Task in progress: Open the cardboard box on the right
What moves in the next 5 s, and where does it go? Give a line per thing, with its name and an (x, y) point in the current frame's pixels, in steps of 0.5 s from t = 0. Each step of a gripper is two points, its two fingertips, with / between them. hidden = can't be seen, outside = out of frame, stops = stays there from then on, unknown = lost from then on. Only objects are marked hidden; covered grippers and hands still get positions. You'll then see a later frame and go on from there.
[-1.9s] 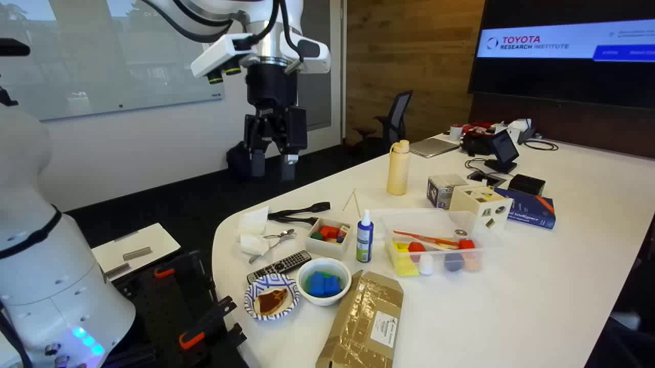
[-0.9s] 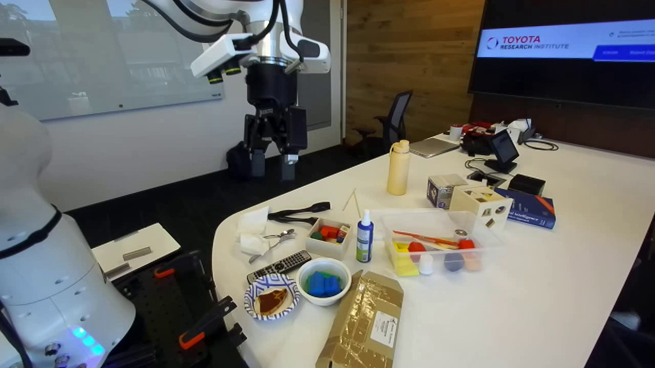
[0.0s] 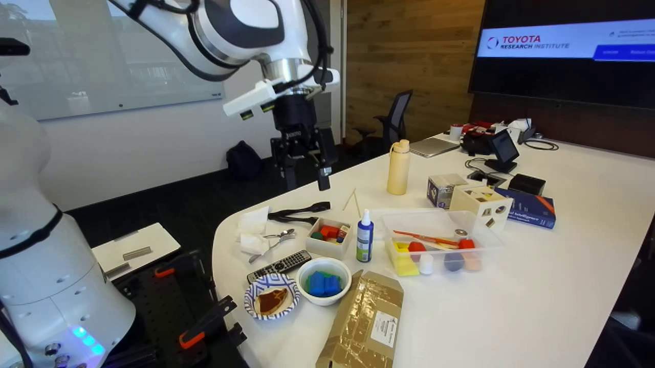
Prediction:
gripper: (324, 189)/(293, 189) (352, 245)/(321, 243) (360, 300)/(329, 292) (349, 329)/(319, 318) (343, 337)/(316, 327) (344, 332)/(320, 325) (349, 336)/(329, 330) (349, 339)/(337, 336) (345, 336)/(343, 335) (345, 328)/(345, 328) (338, 326)/(327, 320)

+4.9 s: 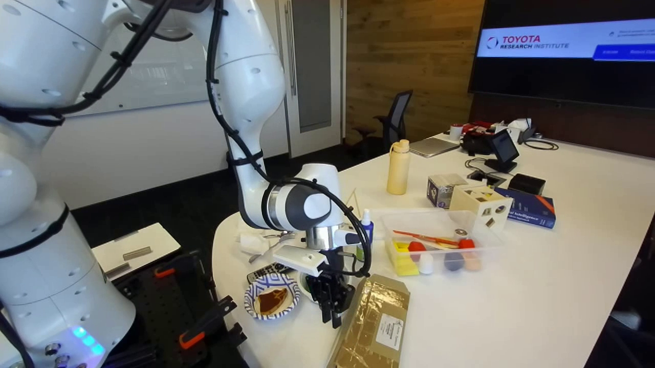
white bowl with blocks: (323, 281) (323, 281) (324, 283) (324, 286) (317, 279) (311, 274) stops
gripper: (337, 325)/(329, 321) (346, 321)/(323, 314) (358, 320)/(334, 316) (373, 325)/(349, 322) (375, 331)/(351, 327) (373, 332)/(353, 329) (372, 333)/(357, 330) (369, 328)/(356, 326) (365, 319)/(351, 315) (364, 315)/(351, 307) (388, 312)/(374, 302)

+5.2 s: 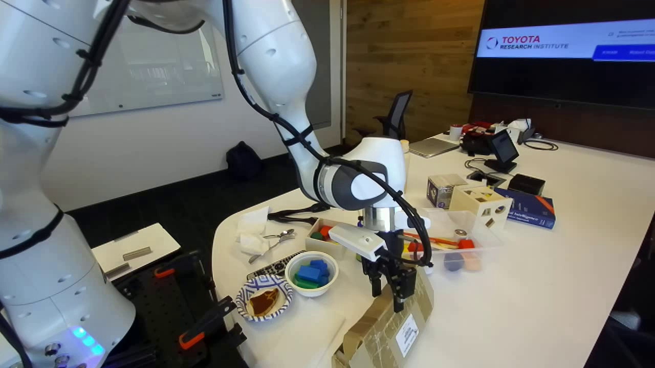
gripper: (398, 309)/(378, 296) (419, 310)/(392, 291) (402, 309)/(377, 291) (374, 314)/(354, 302) (375, 311)/(358, 307) (379, 320)/(363, 318) (384, 322)/(370, 319) (383, 311)/(370, 311) (387, 309)/(375, 307) (395, 306)/(385, 303) (409, 301)/(400, 299)

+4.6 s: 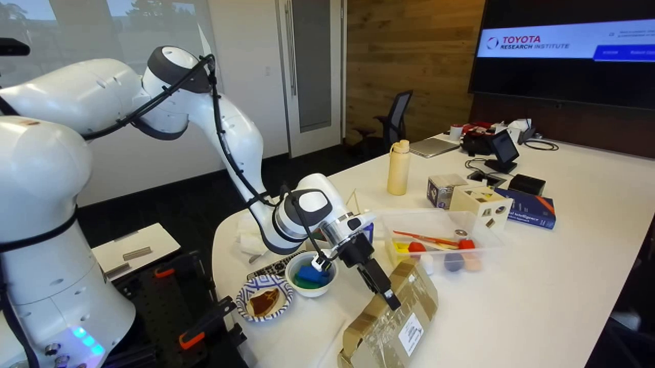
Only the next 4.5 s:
brown cardboard box: (389, 321) (392, 322) (395, 322) (399, 323) (405, 327) (412, 333) (418, 340) stops
gripper: (397, 305)/(388, 302) (413, 301)/(404, 298) (432, 307)/(422, 302) (448, 318)/(437, 311) (461, 331)/(450, 321) (468, 356)/(457, 342) outside/(450, 366) outside outside outside

